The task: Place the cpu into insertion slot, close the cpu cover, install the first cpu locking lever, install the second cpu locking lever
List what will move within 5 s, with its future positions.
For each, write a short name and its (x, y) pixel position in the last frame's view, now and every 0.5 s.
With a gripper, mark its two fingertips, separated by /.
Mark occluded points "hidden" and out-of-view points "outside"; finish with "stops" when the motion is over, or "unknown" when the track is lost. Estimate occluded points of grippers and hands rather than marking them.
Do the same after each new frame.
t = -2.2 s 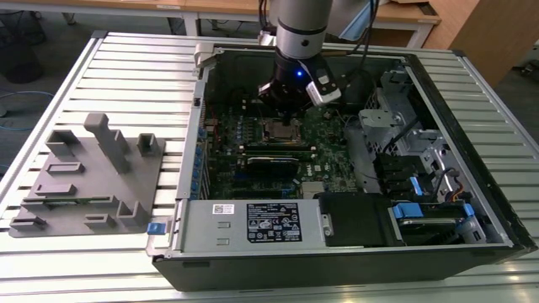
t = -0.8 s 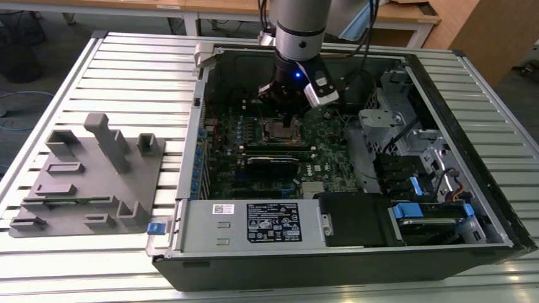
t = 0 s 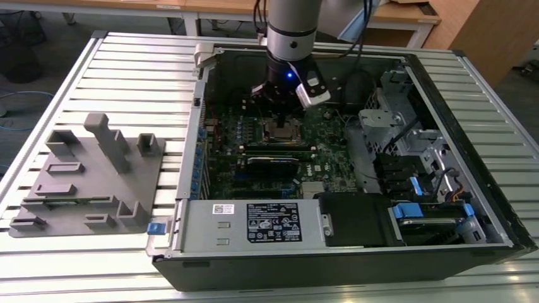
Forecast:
gripper: (280, 130)/(280, 130) (276, 131)/(276, 131) (273, 131)/(273, 131) (272, 132)/(272, 132) (271, 133)/(271, 133) stops

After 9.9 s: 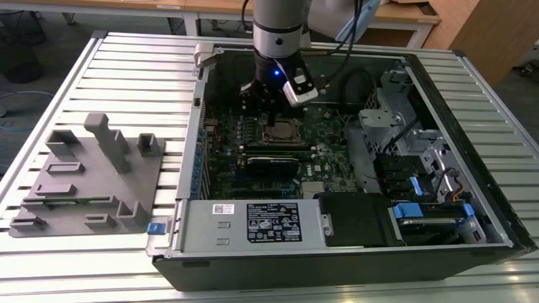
gripper: (272, 129)/(271, 129) (277, 129)/(276, 129) (282, 130)/(282, 130) (286, 130)/(285, 130) (286, 130)/(286, 130) (285, 130)/(285, 130) stops

